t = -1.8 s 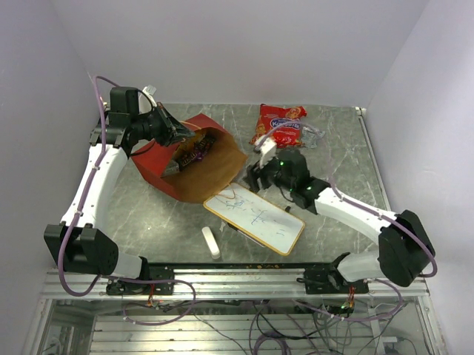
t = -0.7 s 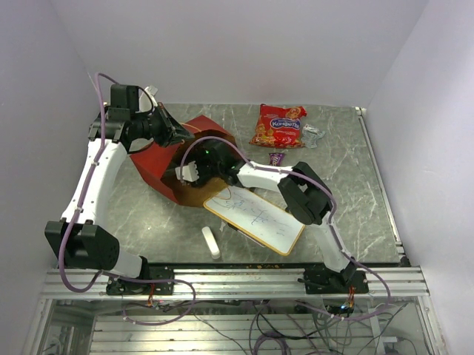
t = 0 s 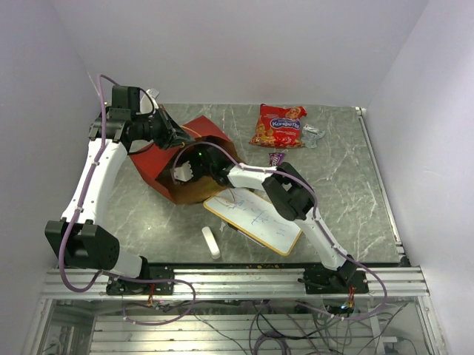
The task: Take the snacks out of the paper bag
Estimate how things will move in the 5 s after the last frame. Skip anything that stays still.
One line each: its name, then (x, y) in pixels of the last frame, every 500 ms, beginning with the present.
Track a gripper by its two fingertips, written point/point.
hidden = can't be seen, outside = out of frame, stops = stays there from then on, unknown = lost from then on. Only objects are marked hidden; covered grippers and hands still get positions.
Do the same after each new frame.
purple candy packet: hidden hidden hidden hidden hidden hidden hidden hidden hidden (197, 170) (214, 162)
robot's left gripper: (194, 139)/(194, 139) (195, 138)/(195, 138) (196, 131)/(196, 131) (196, 127)/(196, 127) (195, 133)/(195, 133) (196, 133)/(196, 133) (195, 135)/(195, 135) (194, 140)/(194, 140) (194, 138)/(194, 138) (196, 131)/(196, 131) (196, 130)/(196, 130)
robot's right gripper: (190, 162)/(188, 155) (193, 162)/(192, 159) (196, 166)/(196, 163) (195, 170)/(195, 167) (190, 173)/(190, 160) (184, 173)/(183, 160) (182, 175)/(181, 159) (179, 166)/(178, 162) (183, 161)/(183, 160) (198, 165)/(198, 165) (219, 162)/(220, 161)

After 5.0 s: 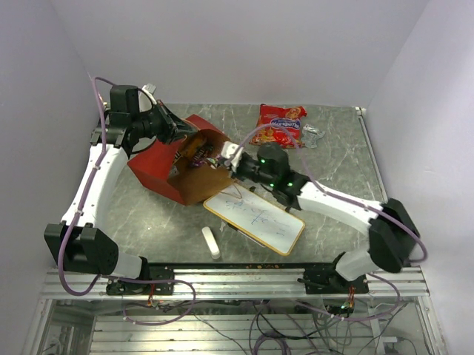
purple candy packet: (214, 162) (280, 163) (295, 167) (291, 171) (287, 167) (287, 166) hidden (287, 166) stops
robot's left gripper: (196, 130)/(196, 130) (197, 130)/(197, 130) (197, 131)/(197, 131) (197, 131)/(197, 131) (197, 132)/(197, 132) (196, 133)/(196, 133) (196, 136)/(196, 136) (196, 138)/(196, 138) stops
robot's right gripper: (219, 161)/(219, 161) (280, 153)/(281, 153) (299, 156)/(300, 156) (295, 163)/(296, 164) (291, 153)/(297, 162) (264, 151)/(278, 152) (212, 180)/(213, 161) (193, 172)/(190, 159) (195, 171)/(193, 158) (192, 162)/(192, 160) (202, 169)/(203, 166)

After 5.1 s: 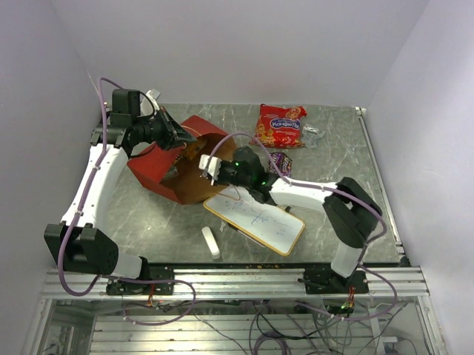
purple candy packet: hidden (242, 167) (294, 170) (304, 176) (303, 176) (297, 170) stops
robot's right gripper: (206, 171)/(207, 168) (240, 160)/(241, 160) (301, 152)/(302, 152) (309, 162)/(310, 162) (304, 163)/(305, 163) (295, 160)/(299, 162) (295, 154)/(310, 160) (243, 179)/(255, 168) (198, 179)/(198, 164) (184, 176)/(182, 163) (186, 168)/(184, 153)

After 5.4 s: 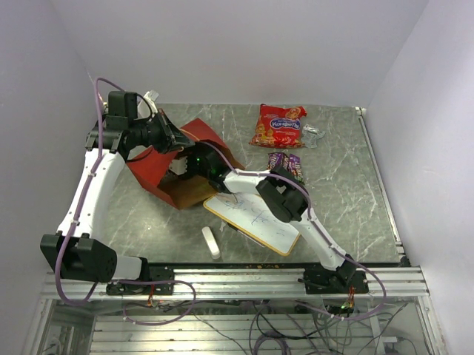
red paper bag: (186, 164) (185, 162) (185, 164) (191, 168) (196, 169) stops
yellow candy packet: hidden hidden hidden hidden (193, 167) (211, 159) (253, 157) (304, 172) (310, 172) stops
silver foil packet: (169, 174) (170, 173) (169, 174) (174, 177) (180, 179) stops
robot's right gripper: (187, 161)/(188, 145) (190, 154)/(191, 148) (189, 154)/(190, 153) (190, 165)/(190, 164) (193, 164)/(193, 163) (209, 161)/(210, 160) (251, 141)/(252, 141) (310, 157)/(311, 158) (319, 159)/(320, 159) (311, 160)/(311, 160) (305, 157)/(312, 162)

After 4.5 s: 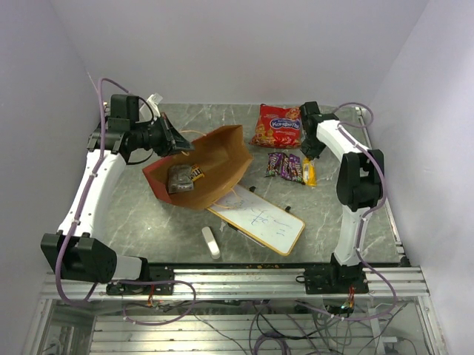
red paper bag: (199, 169) (199, 168) (199, 167) (202, 165) (205, 164) (204, 157) (202, 149) stops
yellow M&M's packet: (195, 174) (195, 174) (195, 174) (198, 172) (201, 170) hidden hidden hidden (199, 152) hidden hidden
silver foil packet: (180, 179) (180, 179) (180, 179) (184, 177) (187, 175) hidden hidden (187, 158) (190, 162) stops
robot's left gripper: (194, 147)/(194, 147) (196, 144)/(196, 144) (192, 131)/(192, 131) (199, 111)/(199, 111) (211, 124)/(211, 124) (214, 119)/(214, 119) (211, 100)/(211, 100) (213, 112)/(213, 112) (213, 126)/(213, 126) (214, 124)/(214, 124) (217, 121)/(217, 121)
robot's right gripper: (311, 159)/(312, 160) (305, 158)/(312, 162) (292, 139)/(305, 146) (248, 144)/(261, 144) (256, 142)/(272, 138) (222, 159)/(232, 145) (207, 168)/(212, 158) (198, 157)/(205, 150) (207, 169)/(214, 158) (188, 158)/(199, 141) (185, 160)/(198, 147)

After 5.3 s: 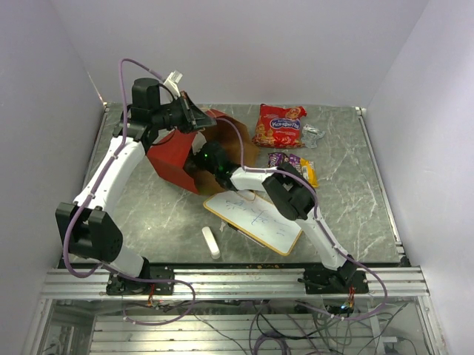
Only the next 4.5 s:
red paper bag: (202, 152) (202, 153) (201, 154) (201, 153) (201, 153) (211, 152) (216, 151) (213, 152) (205, 156) (195, 162)
yellow M&M's packet: hidden hidden hidden hidden hidden (227, 143) (234, 144) hidden hidden (189, 177)
silver foil packet: (190, 163) (193, 162) (194, 162) hidden hidden (197, 157) (198, 157) (191, 159) (183, 160) (192, 156)
robot's left gripper: (216, 123)/(216, 123) (208, 123)/(208, 123) (209, 125)/(209, 125) (213, 126)/(213, 126) (211, 131)/(211, 131) (203, 128)/(203, 128) (205, 124)/(205, 124) (195, 114)/(195, 114) (191, 110)/(191, 110) (189, 114)/(189, 114)
robot's right gripper: (193, 155)/(197, 151) (201, 151)/(202, 151) (197, 156)/(203, 151) (195, 163)/(205, 157) (199, 160)/(200, 159) (203, 157)/(204, 157) (208, 160)/(208, 160) (193, 161)/(194, 160) (186, 165)/(186, 164) (189, 157)/(189, 157)

